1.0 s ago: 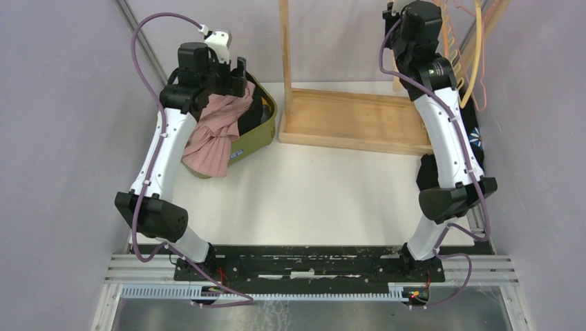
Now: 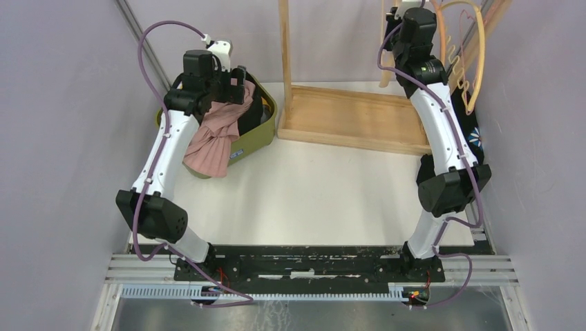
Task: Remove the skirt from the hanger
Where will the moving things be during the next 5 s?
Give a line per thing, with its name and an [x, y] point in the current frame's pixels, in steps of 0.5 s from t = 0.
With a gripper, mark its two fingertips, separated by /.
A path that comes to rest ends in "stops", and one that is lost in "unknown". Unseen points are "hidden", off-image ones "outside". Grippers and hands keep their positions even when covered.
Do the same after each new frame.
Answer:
light wooden hanger: [387, 37] [392, 43] [391, 46] [390, 44] [395, 44] [402, 43] [407, 42] [404, 42] [403, 42] [408, 43] [413, 43]
orange plastic hanger: [441, 42] [438, 45] [427, 50] [420, 49] [426, 48] [440, 49] [448, 48] stops
yellow plastic hanger: [468, 55] [468, 51] [470, 49] [469, 48] [469, 49] [472, 49] [479, 50] [483, 51] [480, 52] [476, 52] [473, 52]
thin pink wire hanger: [469, 55] [467, 56] [473, 58] [472, 55] [474, 57] [474, 56] [479, 55] [482, 55] [481, 55] stops
robot's left gripper: [216, 87]/[243, 92] [215, 96]/[242, 101] [215, 101]/[242, 106] [212, 100]/[239, 104] [212, 100]/[240, 105] [214, 103]/[241, 108] [220, 102]/[247, 106] [232, 101]/[258, 105] [231, 101]/[257, 105] [231, 101]/[257, 106] [236, 107]/[261, 112]
robot's right gripper: [391, 28]/[395, 28] [394, 35]/[398, 35] [395, 40]/[399, 40] [388, 41]/[396, 42] [378, 46]/[407, 48] [395, 46]/[431, 45] [391, 63]/[427, 55] [358, 107]/[386, 97] [351, 113]/[378, 101] stops

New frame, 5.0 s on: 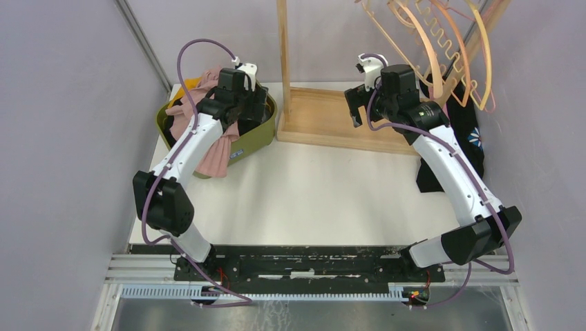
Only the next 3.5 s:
robot's right gripper: [352, 113]/[379, 101] [352, 115]/[379, 103] [354, 115]/[381, 103] [358, 115]/[386, 104] [361, 115]/[389, 106] [361, 118]/[390, 109] stops

